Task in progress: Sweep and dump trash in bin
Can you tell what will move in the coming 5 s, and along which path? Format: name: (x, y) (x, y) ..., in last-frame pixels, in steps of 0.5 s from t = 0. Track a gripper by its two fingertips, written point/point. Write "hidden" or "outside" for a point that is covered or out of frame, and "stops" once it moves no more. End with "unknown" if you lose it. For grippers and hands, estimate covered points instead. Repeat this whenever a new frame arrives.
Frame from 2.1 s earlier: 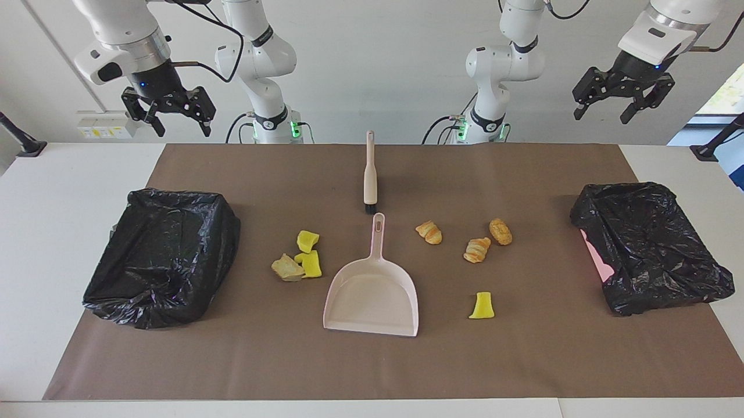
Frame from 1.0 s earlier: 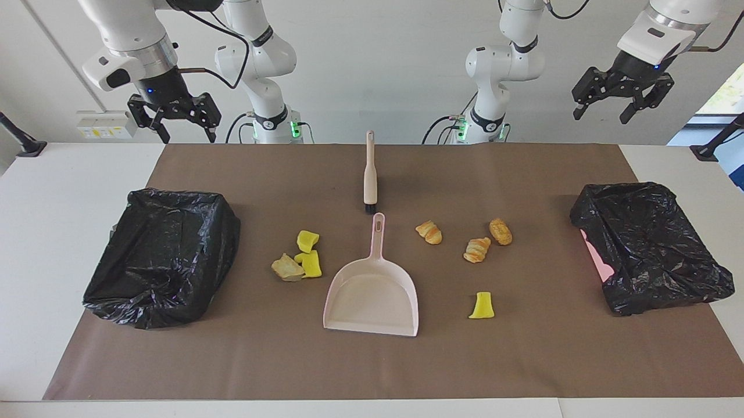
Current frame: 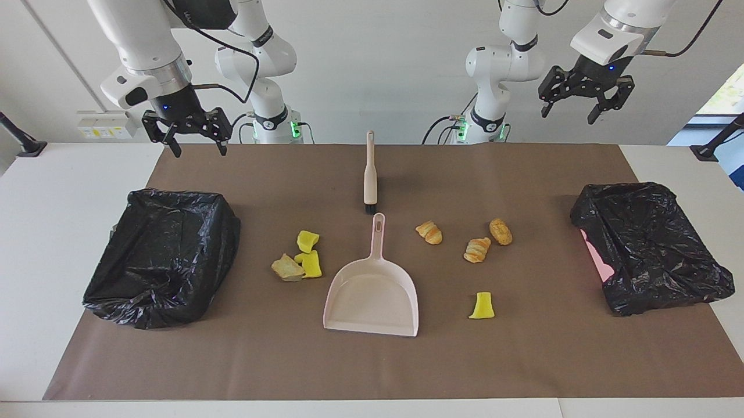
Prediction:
hand brush with black bristles: (371, 176) (371, 176) (371, 176) (371, 176) (371, 176) (371, 176) (371, 176) (371, 176) hidden (401, 178) (468, 196)
robot's left gripper: (547, 115)/(590, 120) (525, 114)/(567, 121) (465, 132)/(503, 139) (407, 141)/(439, 148) (375, 141)/(404, 147) (359, 143)/(385, 149) (359, 143)/(384, 149) (363, 150)/(378, 153) (370, 154)/(378, 155) (396, 144)/(404, 143) (451, 165)/(460, 163)
robot's right gripper: (181, 155)/(223, 153) (181, 154)/(223, 152) (182, 154)/(223, 152) (184, 159)/(225, 158) (196, 198)/(235, 197) (253, 223)/(290, 222) (313, 231)/(348, 232) (351, 240)/(384, 241) (359, 240)/(391, 241) (364, 238)/(383, 238) (365, 236)/(376, 236)

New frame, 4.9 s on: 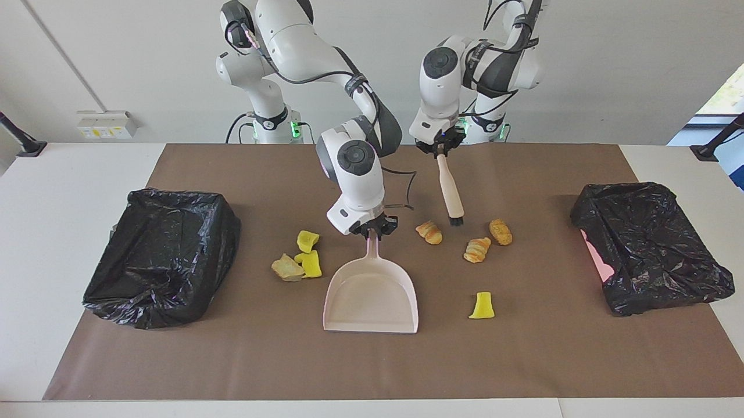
pink dustpan: (371, 289) (369, 256) (366, 220) (367, 210) (374, 212) (381, 215) (381, 215) (381, 215) (392, 222) (404, 234) (405, 238)
hand brush with black bristles: (450, 189) (524, 219) (525, 227) (504, 228) (470, 222) (442, 217) (407, 201) (439, 219) (482, 259) (512, 298) (520, 309)
small croissant: (429, 232) (429, 232) (429, 232) (429, 232) (428, 231) (408, 220) (378, 211) (375, 209) (385, 215) (395, 227) (397, 231)
striped croissant: (477, 250) (477, 250) (477, 250) (471, 249) (445, 246) (417, 239) (387, 230) (384, 228) (394, 234) (405, 246) (406, 250)
oval bread roll: (500, 231) (500, 231) (500, 231) (488, 228) (455, 221) (428, 213) (395, 200) (393, 199) (405, 207) (417, 219) (418, 223)
robot's left gripper: (436, 158)/(445, 156) (496, 187)/(504, 184) (509, 195)/(517, 193) (497, 194)/(505, 195) (473, 190)/(481, 192) (452, 186)/(460, 189) (420, 171)/(427, 175) (445, 179)/(453, 183) (497, 221)/(506, 225) (520, 261)/(530, 265) (541, 276)/(551, 281)
robot's right gripper: (368, 238)/(379, 238) (332, 205)/(343, 200) (312, 194)/(319, 185) (318, 191)/(322, 183) (327, 198)/(331, 189) (335, 199)/(339, 191) (336, 199)/(339, 191) (336, 199)/(339, 191) (343, 201)/(348, 193) (356, 213)/(361, 205) (356, 215)/(361, 207)

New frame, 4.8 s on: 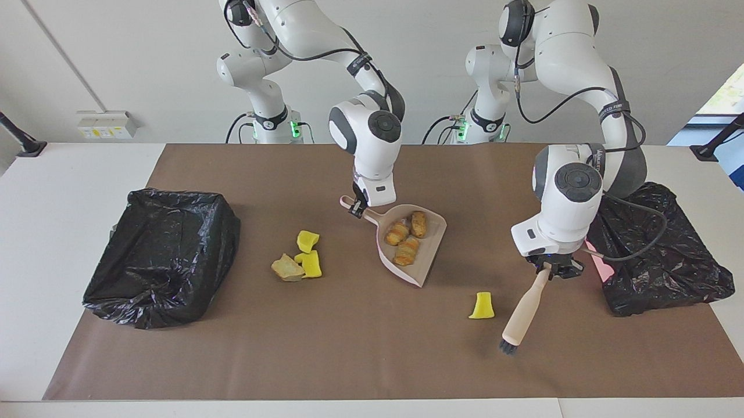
pink dustpan: (406, 239) (404, 235) (403, 233) (403, 233) (403, 233) (400, 232) (390, 228) (379, 226) (362, 220) (310, 218) (215, 214)
hand brush with black bristles: (524, 311) (514, 306) (498, 294) (468, 267) (434, 237) (417, 220) (425, 223) (438, 233) (442, 235) (423, 210) (391, 178)
small croissant: (398, 232) (396, 228) (395, 226) (395, 226) (392, 226) (385, 225) (377, 221) (366, 219) (348, 214) (298, 211) (207, 208)
striped croissant: (407, 252) (404, 248) (403, 246) (403, 246) (395, 243) (385, 241) (380, 239) (371, 238) (353, 234) (297, 233) (196, 227)
oval bread roll: (419, 224) (417, 220) (416, 218) (416, 218) (413, 216) (406, 214) (399, 211) (389, 208) (374, 201) (326, 198) (238, 194)
flared yellow scrap: (482, 305) (482, 305) (470, 295) (441, 264) hidden hidden (399, 233) (399, 239) (392, 241) (339, 238) (236, 229)
robot's left gripper: (540, 272)/(550, 276) (535, 276)/(545, 281) (526, 264)/(534, 270) (499, 241)/(505, 247) (464, 206)/(470, 213) (441, 190)/(447, 196) (449, 190)/(456, 195) (449, 198)/(458, 201) (446, 201)/(454, 203) (434, 186)/(442, 187) (390, 145)/(398, 146)
robot's right gripper: (358, 217)/(363, 209) (355, 212)/(360, 205) (355, 211)/(360, 204) (355, 211)/(360, 203) (355, 211)/(360, 203) (352, 208)/(357, 200) (344, 205)/(349, 197) (329, 202)/(334, 194) (307, 197)/(313, 188) (259, 193)/(267, 184) (165, 189)/(175, 180)

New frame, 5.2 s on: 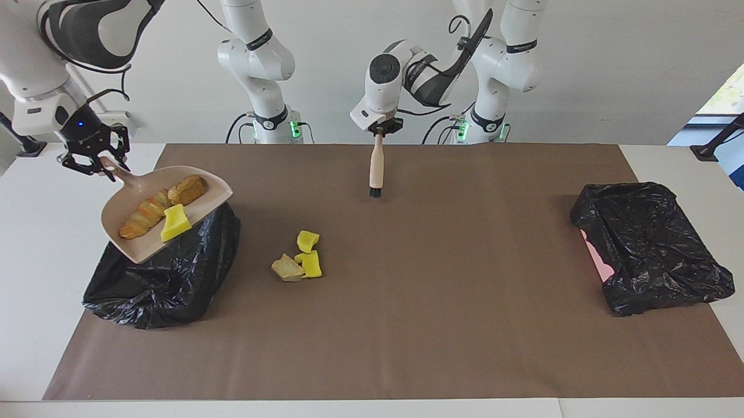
pink dustpan: (160, 210) (137, 210) (122, 213) (114, 215) (116, 206) (126, 186) (210, 200) (296, 229) (331, 265) (376, 294) (393, 301)
small croissant: (155, 204) (138, 205) (129, 210) (143, 215) (150, 221) stops
striped croissant: (138, 222) (131, 223) (133, 229) (151, 239) (156, 244) stops
oval bread roll: (186, 190) (168, 191) (159, 196) (166, 205) stops
flared yellow scrap: (176, 222) (160, 221) (158, 224) (169, 228) stops
robot's left gripper: (375, 135)/(382, 136) (366, 136)/(373, 136) (366, 138)/(373, 138) (358, 147)/(386, 146) (407, 173)/(441, 176) (481, 162)/(523, 165) (547, 135)/(591, 140) (561, 119)/(604, 126) (566, 120)/(611, 125) stops
robot's right gripper: (115, 180)/(128, 172) (59, 179)/(71, 171) (49, 186)/(58, 176) (35, 192)/(41, 180) (27, 190)/(32, 178) (31, 150)/(37, 138) (150, 165)/(158, 156) (252, 180)/(263, 175) (314, 213)/(326, 211) (365, 240)/(376, 239) (385, 249)/(397, 248)

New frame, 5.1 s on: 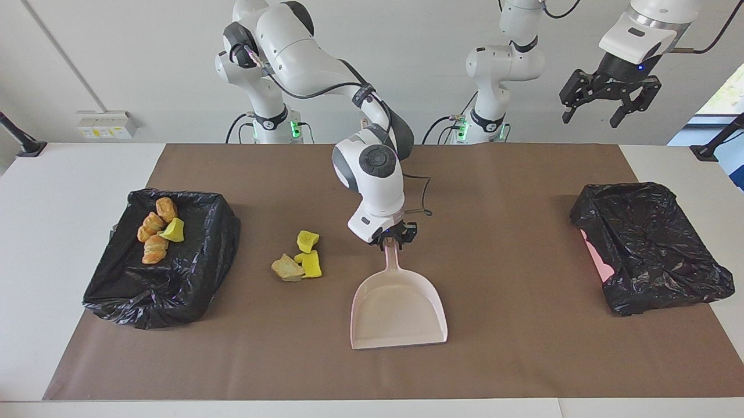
pink dustpan: (396, 302) (396, 302) (396, 302) (396, 302) (396, 302) (396, 302) (396, 302) (395, 302) (386, 304) (398, 304) (409, 293)
hand brush with black bristles: hidden hidden (370, 161) (370, 161) (369, 162) (365, 166) (325, 185) (267, 229) (243, 263) (256, 259) (270, 245)
robot's left gripper: (568, 120)/(613, 124) (562, 120)/(607, 124) (563, 122)/(608, 126) (519, 158)/(564, 167) (464, 196)/(505, 208) (387, 227)/(422, 238) (372, 247)/(405, 257) (379, 254)/(407, 261) (391, 261)/(402, 264) (411, 258)/(423, 262) (435, 249)/(445, 256)
robot's right gripper: (383, 249)/(399, 248) (365, 224)/(398, 222) (354, 156)/(383, 152) (353, 140)/(379, 135) (358, 141)/(375, 138) (359, 144)/(367, 143) (318, 159)/(326, 158) (259, 200)/(269, 199) (232, 229)/(242, 229) (248, 226)/(257, 225) (267, 211)/(276, 210)

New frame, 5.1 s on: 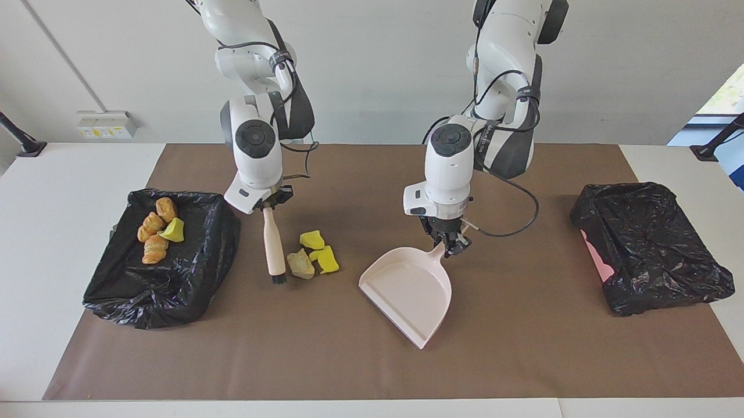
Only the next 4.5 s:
pink dustpan: (412, 290) (418, 273) (412, 260) (410, 248) (416, 240) (426, 245) (471, 247) (542, 240) (635, 226) (693, 211)
hand brush with black bristles: (273, 243) (258, 236) (303, 232) (354, 223) (368, 207) (350, 178) (362, 173) (366, 174) stops
yellow scrap: (312, 239) (312, 239) (332, 238) (377, 232) (403, 227) (411, 231) (454, 233) (521, 227) (609, 215) (662, 203)
notched yellow scrap: (325, 259) (325, 259) (349, 255) (398, 244) (421, 238) (432, 241) (478, 241) (549, 233) (641, 216) (697, 201)
pale croissant: (300, 265) (300, 265) (323, 263) (370, 258) (393, 254) (406, 257) (453, 261) (530, 257) (634, 243) (687, 234)
robot's left gripper: (438, 249)/(448, 256) (455, 247)/(460, 256) (447, 239)/(451, 248) (445, 230)/(448, 239) (453, 226)/(456, 235) (465, 229)/(468, 239) (493, 229)/(498, 239) (582, 210)/(592, 219) (680, 186)/(694, 191) (722, 165)/(738, 170)
robot's right gripper: (261, 208)/(270, 207) (246, 202)/(255, 201) (294, 203)/(302, 202) (350, 190)/(358, 189) (368, 178)/(376, 176) (349, 143)/(358, 142) (359, 142)/(367, 142) (362, 150)/(369, 150) (359, 152)/(375, 151) (353, 163)/(382, 162)

